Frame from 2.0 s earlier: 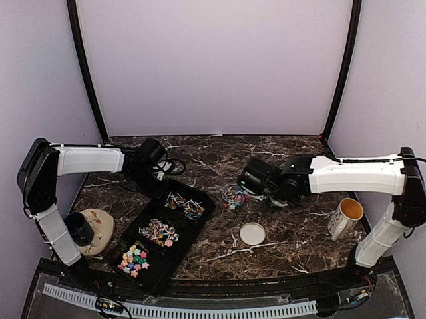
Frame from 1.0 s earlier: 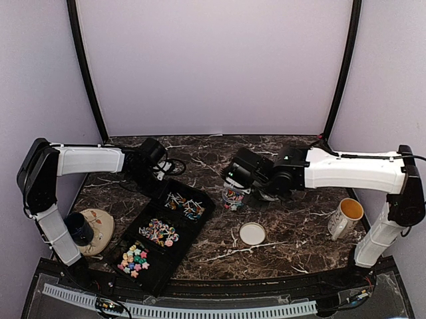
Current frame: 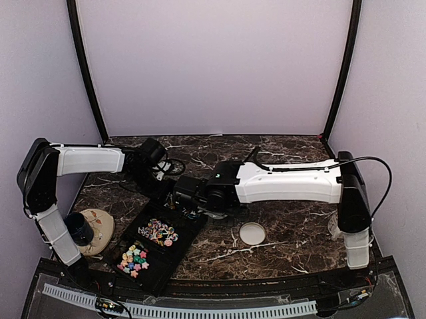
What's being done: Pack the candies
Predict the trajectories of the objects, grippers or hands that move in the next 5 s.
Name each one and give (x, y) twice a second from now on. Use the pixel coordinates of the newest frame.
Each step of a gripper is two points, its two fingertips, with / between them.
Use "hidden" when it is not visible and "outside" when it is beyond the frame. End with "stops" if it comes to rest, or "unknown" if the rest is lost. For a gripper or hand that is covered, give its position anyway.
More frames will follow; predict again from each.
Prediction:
black three-compartment candy tray: (160, 234) (162, 232) (170, 227) (167, 230) (161, 233) stops
metal scoop: hidden (212, 154) (210, 156) hidden hidden hidden hidden (187, 206) (193, 208) (200, 200) (219, 188)
scoopful of small lollipops: (185, 207) (187, 202) (194, 195) (190, 197) hidden hidden hidden (180, 205) (186, 208) (198, 201) (221, 191)
robot's left gripper: (162, 198)/(164, 198) (167, 197)/(168, 197) (178, 192)/(179, 192) (171, 193)/(173, 193) (163, 198)/(164, 198) stops
robot's right gripper: (225, 207)/(225, 204) (224, 195)/(225, 192) (231, 169)/(233, 166) (227, 184)/(228, 181) (224, 206)/(225, 203) (209, 208)/(209, 205) (199, 212)/(199, 209) (203, 212)/(204, 209) (209, 215)/(210, 212) (217, 210)/(218, 208) (233, 192)/(235, 189)

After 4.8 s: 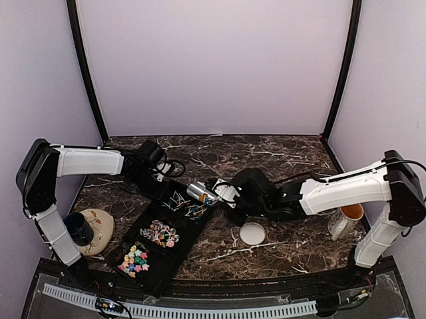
metal scoop: (204, 195) (235, 180) (246, 193) (249, 196) (251, 195) (245, 196) (235, 199) (235, 197) (244, 187) (242, 189) (235, 195)
scoopful of small lollipops: (206, 197) (239, 184) (239, 193) (235, 194) (234, 194) (234, 194) hidden hidden (234, 194) stops
robot's right gripper: (222, 204)/(224, 202) (251, 191)/(253, 189) (267, 201)/(268, 199) (268, 202)/(269, 199) (268, 198)/(270, 196) (263, 200)/(264, 198) (253, 201)/(254, 198) (251, 196)/(253, 194) (261, 183)/(262, 180) (257, 194)/(259, 191) (253, 199)/(254, 196)

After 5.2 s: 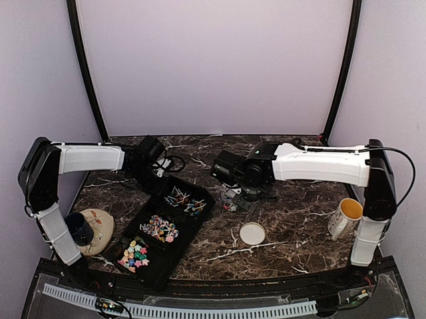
black three-compartment candy tray: (160, 231) (160, 231) (160, 231) (160, 231) (160, 231) (160, 231) (164, 221) (170, 207) (172, 197) (172, 193) (172, 193)
metal scoop: (233, 196) (239, 188) (242, 177) (250, 191) (245, 197) (237, 196) (242, 192) (253, 187) (259, 182) stops
robot's left gripper: (165, 195)/(166, 196) (165, 195)/(166, 195) (164, 194)/(166, 195) (164, 194)/(166, 195) (164, 194)/(166, 195) (164, 194)/(166, 195) (163, 191)/(164, 192) (175, 178)/(176, 178) (174, 164)/(176, 164) (168, 149)/(181, 151) (142, 155)/(165, 155)
robot's right gripper: (251, 199)/(253, 197) (253, 198)/(255, 196) (256, 184)/(258, 182) (266, 197)/(267, 194) (262, 202)/(263, 200) (253, 199)/(254, 197) (258, 182)/(260, 180) (270, 192)/(272, 190) stops

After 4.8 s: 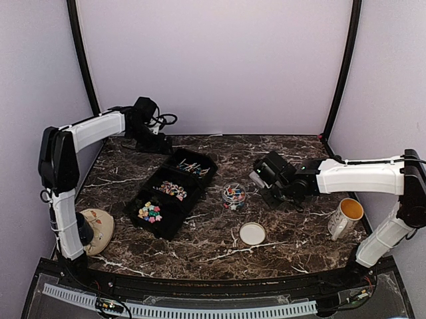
black three-compartment candy tray: (172, 193) (172, 193) (172, 193) (167, 190) (167, 173) (166, 165) (165, 156) (164, 152) stops
metal scoop: (261, 181) (260, 181) (259, 180) (260, 177) (262, 178) (263, 178) (264, 177) (263, 176) (262, 174) (263, 173) (266, 173)
robot's left gripper: (155, 153)/(174, 154) (137, 178)/(160, 180) (123, 190)/(147, 194) (119, 189)/(137, 194) (122, 166)/(139, 169) (122, 147)/(140, 148) (113, 140)/(135, 139) (134, 154)/(158, 154) (145, 171)/(168, 174) (149, 174)/(170, 178) (150, 175)/(171, 178)
robot's right gripper: (272, 191)/(274, 189) (272, 191)/(274, 189) (270, 189)/(273, 187) (271, 186)/(274, 184) (273, 187)/(275, 185) (274, 188)/(276, 187) (272, 188)/(274, 186) (270, 183)/(272, 182) (266, 185)/(271, 183) (265, 172)/(274, 168) (250, 178)/(259, 174)

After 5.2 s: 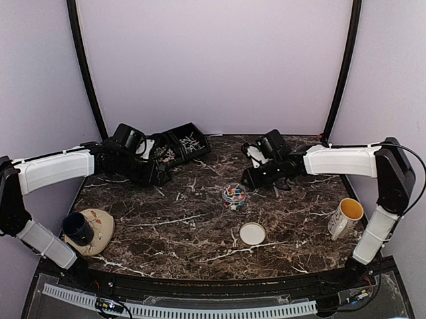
round jar lid: (252, 233) (252, 233) (252, 233) (252, 233) (252, 233) (252, 233) (252, 233) (253, 232) (254, 233) (249, 226) (245, 215)
robot's left gripper: (150, 175)/(171, 179) (150, 175)/(171, 179) (150, 175)/(172, 179) (152, 176)/(173, 180) (152, 176)/(173, 180) (152, 176)/(173, 180) (152, 177)/(173, 180) (153, 177)/(173, 180) (153, 177)/(174, 181) (155, 178)/(175, 182) (159, 177)/(177, 182)
robot's right gripper: (242, 182)/(250, 179) (231, 188)/(239, 185) (235, 182)/(246, 178) (246, 224)/(253, 210) (252, 248)/(254, 233) (252, 249)/(254, 239) (254, 249)/(255, 242) (254, 247)/(254, 243) (253, 246)/(253, 245) (248, 241)/(248, 240) (243, 231)/(243, 231)

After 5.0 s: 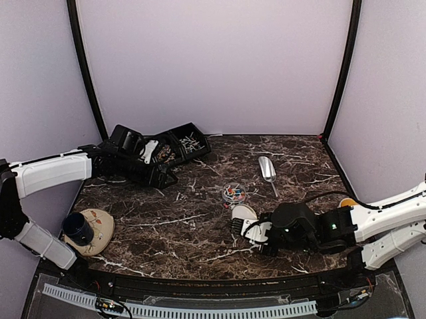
round jar lid: (244, 215) (233, 210) (222, 213) (206, 223) (206, 231) (208, 233) (208, 233) (209, 233) (212, 233) (216, 234) (226, 237)
robot's left gripper: (159, 177)/(177, 182) (174, 171)/(182, 181) (186, 180)/(184, 202) (196, 203)/(186, 230) (199, 218)/(192, 237) (199, 221)/(194, 234) (200, 222)/(195, 234) (199, 225)/(197, 232) (199, 227)/(197, 231) (208, 225)/(207, 229) (220, 232)/(221, 234)
robot's right gripper: (243, 231)/(243, 231) (237, 222)/(237, 221) (230, 219)/(230, 219) (215, 227)/(215, 227) (217, 235)/(217, 235) (218, 236)/(218, 236) (218, 235)/(218, 234) (219, 234)/(219, 234) (221, 232)/(219, 229) (233, 204)/(234, 197) (251, 183)/(256, 177)

